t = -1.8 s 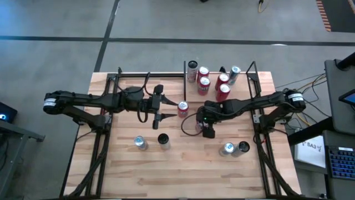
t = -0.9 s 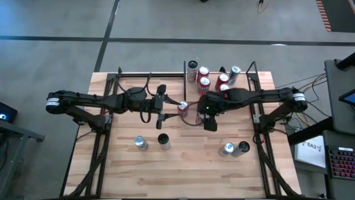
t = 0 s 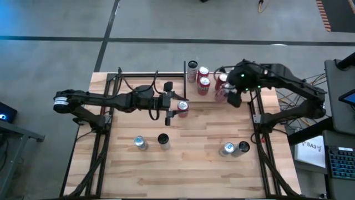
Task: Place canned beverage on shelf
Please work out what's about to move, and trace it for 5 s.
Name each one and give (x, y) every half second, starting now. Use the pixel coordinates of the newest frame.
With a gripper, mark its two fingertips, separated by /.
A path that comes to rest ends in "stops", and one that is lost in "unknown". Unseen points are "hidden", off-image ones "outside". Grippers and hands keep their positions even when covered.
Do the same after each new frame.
red soda can: (224, 93) (235, 92) (240, 89) (242, 91) (243, 93) (242, 94) (241, 93) (241, 92) stops
robot's right gripper: (225, 95)/(229, 85) (234, 91)/(239, 82) (239, 89)/(245, 80) (241, 91)/(247, 83) (240, 93)/(247, 86) (239, 94)/(247, 88) (239, 91)/(246, 85) (237, 90)/(244, 84) (237, 90)/(244, 84) (236, 91)/(245, 84) (236, 84)/(244, 77)

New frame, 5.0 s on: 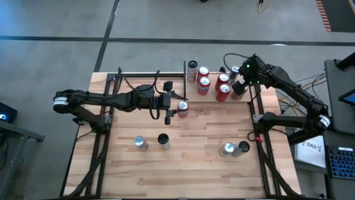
robot's right gripper: (236, 84)/(244, 77) (232, 88)/(239, 82) (235, 97)/(241, 92) (239, 96)/(240, 96) (242, 92)/(242, 92) (243, 94)/(243, 94) (245, 94)/(245, 94) (243, 95)/(243, 95) (241, 92)/(241, 92) (246, 90)/(246, 90) (239, 91)/(239, 91)

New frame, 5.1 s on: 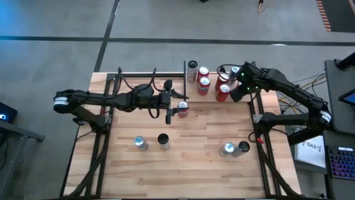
robot's right gripper: (238, 91)/(238, 91) (239, 90)/(239, 90) (243, 91)/(243, 91) (245, 89)/(245, 89) (238, 83)/(238, 83) (239, 83)/(239, 83) (239, 85)/(239, 85) (239, 86)/(239, 86) (242, 89)/(242, 89) (243, 89)/(243, 89) (242, 94)/(242, 94)

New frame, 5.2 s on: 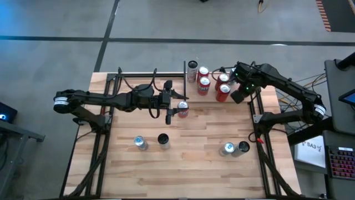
robot's right gripper: (243, 93)/(243, 93) (244, 92)/(244, 92) (245, 92)/(245, 92) (248, 90)/(248, 90) (245, 84)/(245, 84) (243, 82)/(243, 82) (244, 84)/(244, 84) (242, 83)/(242, 83) (242, 86)/(242, 86) (241, 83)/(241, 83) (245, 86)/(245, 86)

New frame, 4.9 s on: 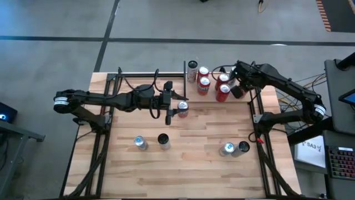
robot's right gripper: (245, 86)/(245, 86) (245, 87)/(245, 87) (246, 88)/(246, 88) (246, 83)/(246, 83) (240, 80)/(240, 80) (246, 83)/(246, 83) (247, 84)/(247, 84) stops

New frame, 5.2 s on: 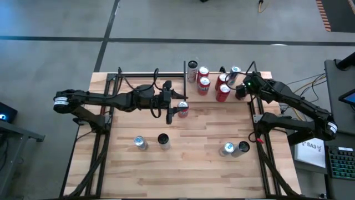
robot's right gripper: (249, 85)/(249, 85) (246, 83)/(246, 83) (241, 86)/(241, 86) (240, 86)/(240, 86) (240, 84)/(240, 84) (231, 84)/(231, 84) (219, 99)/(219, 99) (218, 109)/(218, 109) (222, 116)/(222, 116) (227, 132)/(227, 132) (227, 151)/(227, 151)

